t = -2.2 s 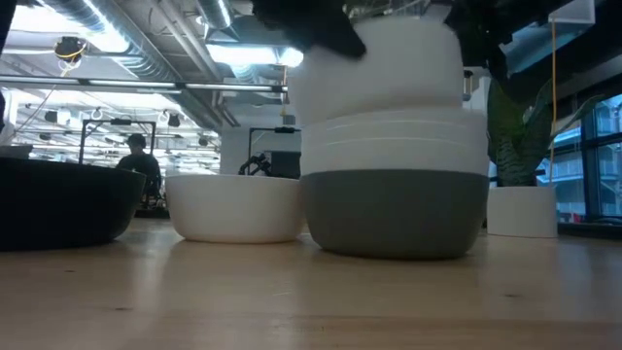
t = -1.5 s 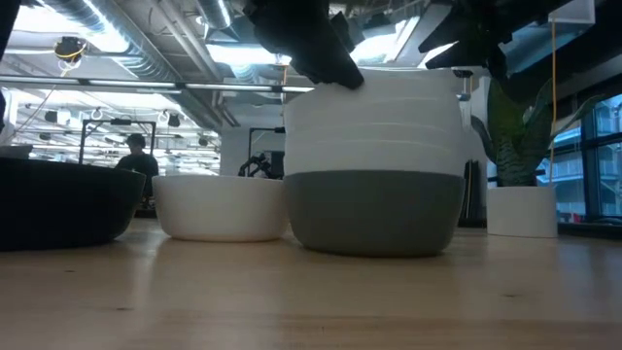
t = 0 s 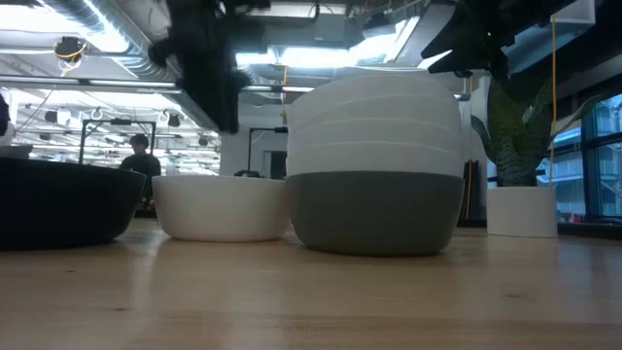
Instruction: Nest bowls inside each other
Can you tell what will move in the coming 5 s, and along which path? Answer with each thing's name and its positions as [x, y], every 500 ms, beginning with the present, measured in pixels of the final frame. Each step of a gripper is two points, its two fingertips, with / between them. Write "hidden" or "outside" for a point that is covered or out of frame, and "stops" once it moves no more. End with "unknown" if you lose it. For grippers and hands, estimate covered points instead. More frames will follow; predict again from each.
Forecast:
white bowl: [224, 207] [224, 207] [224, 207] [224, 207] [221, 188] [220, 176] [219, 177] [218, 185] [217, 199] [217, 207] [217, 207]
robot's left gripper: [233, 134]/[225, 132] [217, 175]/[211, 174] [218, 175]/[214, 173] [216, 175]/[214, 173] [216, 199]/[213, 199] [218, 199]/[216, 199] [218, 198]/[216, 199] [219, 197]/[219, 198] [239, 177]/[240, 177] [239, 175]/[239, 176] [221, 193]/[220, 194]

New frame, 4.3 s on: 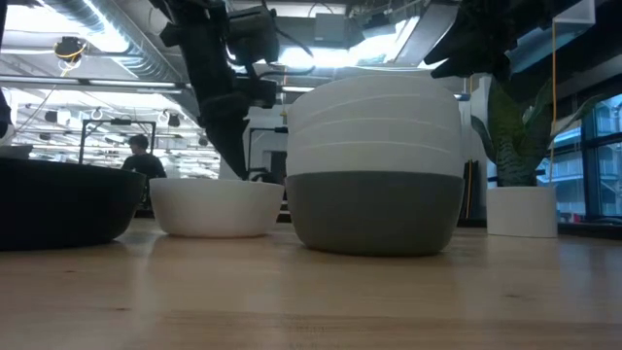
robot's left gripper: [241, 174]/[242, 175] [232, 181]/[232, 181] [218, 196]/[217, 197] [218, 197]/[218, 197] [216, 180]/[216, 180] [219, 145]/[219, 145] [219, 168]/[219, 168] [226, 166]/[224, 165] [229, 164]/[223, 163] [223, 192]/[217, 192] [220, 192]/[219, 192]
robot's right gripper: [427, 63]/[434, 75] [429, 67]/[436, 79] [429, 67]/[435, 78] [429, 66]/[435, 78] [437, 81]/[444, 91] stops

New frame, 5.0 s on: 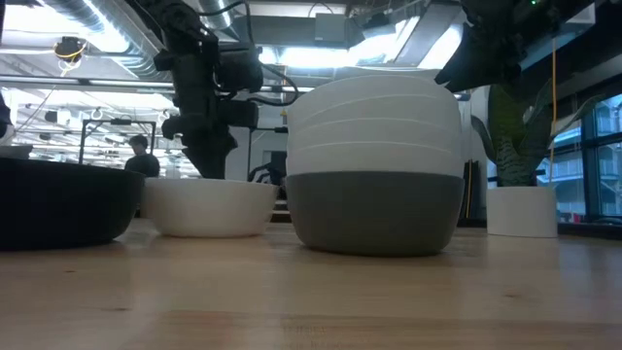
gray bowl: [375, 213] [375, 213] [375, 213] [375, 213] [375, 213] [346, 212] [328, 211] stops
white bowl: [373, 124] [373, 124] [373, 124] [373, 124] [373, 124] [342, 127] [323, 134] [326, 139] stops
white bowl: [209, 207] [230, 162] [252, 116] [296, 44] [345, 48] [336, 94] [322, 119] [325, 126] stops
black bowl: [56, 203] [44, 203] [32, 202] stops
white bowl: [375, 188] [375, 188] [375, 188] [375, 188] [375, 188] [345, 188] [327, 191] stops
white bowl: [374, 166] [374, 166] [374, 166] [374, 166] [374, 166] [344, 167] [326, 171] stops
white bowl: [374, 145] [374, 145] [374, 145] [374, 145] [374, 145] [343, 146] [325, 151] [327, 156] stops
robot's left gripper: [220, 192]/[219, 192] [220, 191]/[220, 191] [254, 129]/[254, 129] [312, 24]/[312, 24] [351, 55]/[351, 55] [338, 128]/[338, 128] [317, 143]/[317, 142] [318, 142]/[319, 139] [329, 138]/[331, 132] [323, 84]/[324, 73] [254, 36]/[245, 21]

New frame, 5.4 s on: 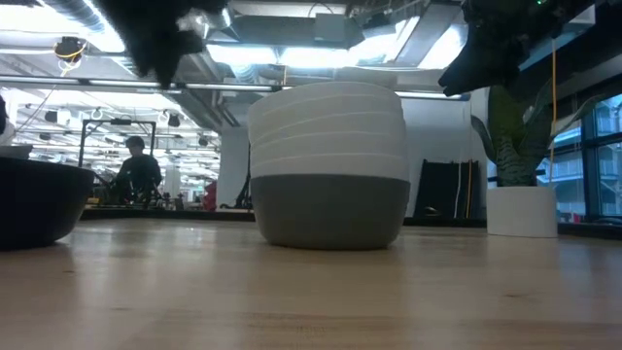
black bowl: [27, 202] [27, 202] [27, 202] [29, 202] [35, 203] [49, 178] [129, 69] [272, 14] [312, 45] [311, 63] [311, 82]
robot's left gripper: [164, 89]/[145, 77] [94, 163]/[58, 157] [92, 190]/[55, 187] [89, 205]/[61, 206] [74, 205]/[73, 205] [74, 193]/[74, 193] [164, 108]/[164, 107] [268, 52]/[268, 52] [296, 90]/[296, 90] [293, 116]/[293, 116] [289, 124]/[290, 123]

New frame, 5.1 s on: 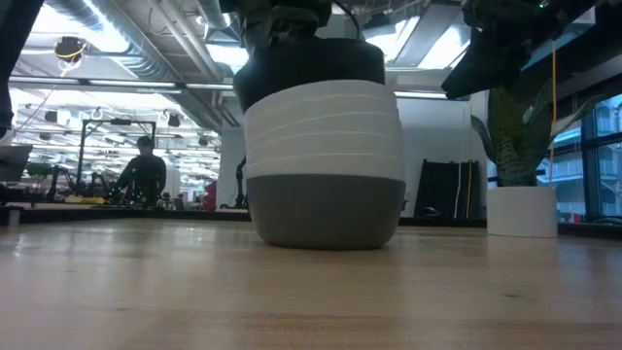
black bowl: [311, 86] [318, 111] stops
robot's left gripper: [289, 123]/[290, 122] [295, 124]/[300, 114] [305, 64]/[310, 57] [274, 7]/outside [231, 25]/[234, 16] [214, 41]/[217, 33] [192, 74]/[199, 70] [189, 81]/[196, 78] stops
robot's right gripper: [445, 91]/[449, 99] [445, 91]/[449, 99] [458, 57]/[461, 67] [476, 32]/[478, 44] [477, 31]/[479, 42] [482, 57]/[485, 65] [490, 62]/[495, 69] [492, 68]/[496, 75] stops

